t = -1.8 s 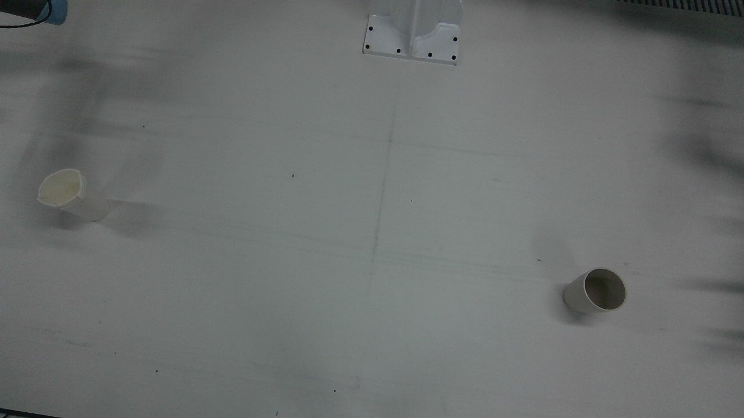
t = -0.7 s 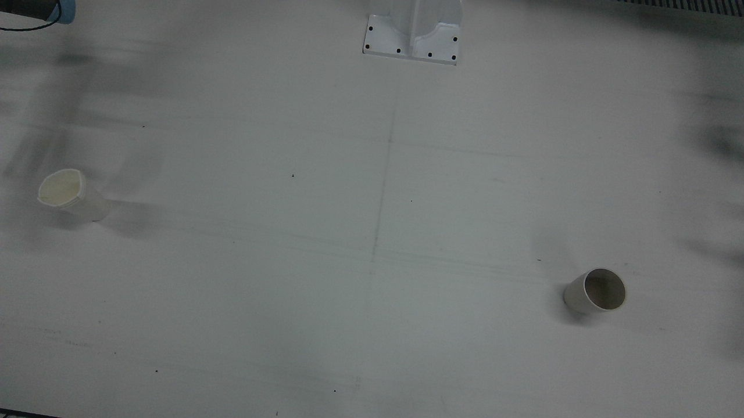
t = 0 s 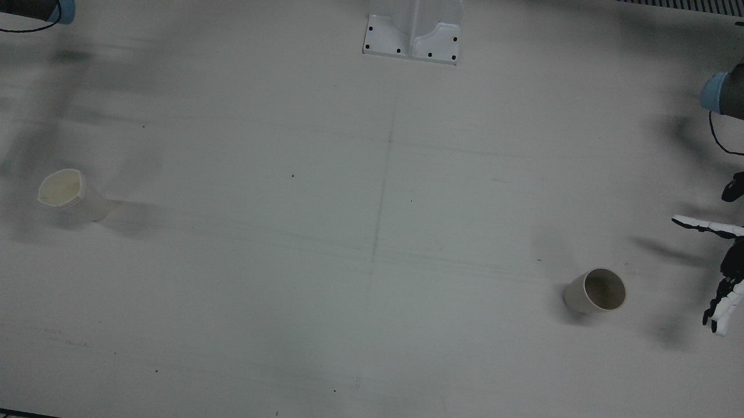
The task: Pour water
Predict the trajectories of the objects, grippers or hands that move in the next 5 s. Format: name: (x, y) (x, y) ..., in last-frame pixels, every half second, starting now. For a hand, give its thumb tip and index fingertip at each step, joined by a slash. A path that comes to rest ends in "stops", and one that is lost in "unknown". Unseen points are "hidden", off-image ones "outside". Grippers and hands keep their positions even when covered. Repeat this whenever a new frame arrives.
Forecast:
paper cup with dark interior: (595, 291) (595, 291) (595, 291) (595, 291) (591, 291) (590, 289) (594, 285) (599, 280) (606, 272) (612, 263) (615, 261)
right robot hand: (673, 217)/(714, 329) (643, 222)/(672, 331) (613, 227)/(629, 333) (590, 234)/(602, 336) (570, 243)/(583, 340) (562, 251)/(573, 333) (565, 257)/(575, 317) (568, 263)/(578, 301) (572, 261)/(582, 285) (577, 251)/(587, 277) (579, 250)/(590, 275)

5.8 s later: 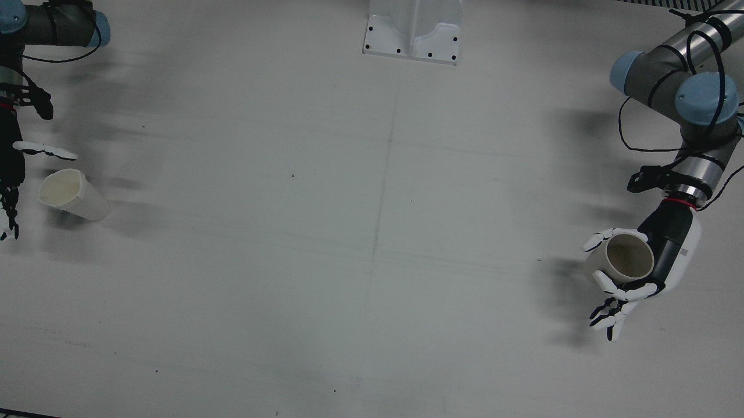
paper cup with dark interior: (620, 259) (625, 257) (631, 255) (625, 249) (563, 228) (501, 207) (449, 189) (418, 178) (387, 166) (406, 176) (485, 210)
white paper cup with dented rim: (73, 194) (79, 199) (84, 204) (84, 190) (75, 144) (66, 97) (85, 70) (165, 84) (245, 99) (288, 107) hidden
left robot hand: (78, 157)/(16, 236) (95, 178)/(49, 243) (110, 197)/(80, 249) (109, 187)/(89, 233) (107, 151)/(94, 191) (105, 116)/(99, 150) (126, 91)/(128, 126) (198, 94)/(214, 142) (271, 97)/(299, 157) (310, 99)/(345, 166) outside
right robot hand: (584, 248)/(595, 273) (588, 247)/(601, 271) (593, 245)/(606, 269) (590, 239)/(601, 263) (538, 214)/(537, 241) (487, 188)/(474, 219) (442, 167)/(420, 200) (414, 155)/(388, 189) (385, 143)/(356, 178) (400, 155)/(376, 188) (465, 194)/(457, 222)

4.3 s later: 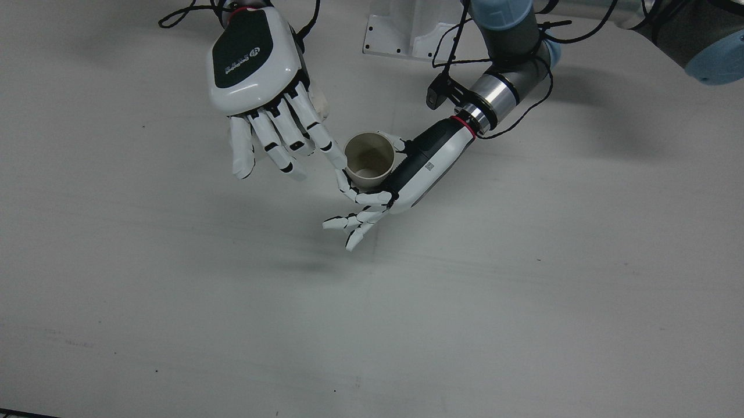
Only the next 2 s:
paper cup with dark interior: (370, 160) (449, 194) (528, 229) (590, 259) (631, 282)
right robot hand: (370, 137)/(338, 172) (435, 176)/(420, 206) (501, 215)/(501, 240) (557, 248)/(565, 272) (596, 272)/(608, 295)

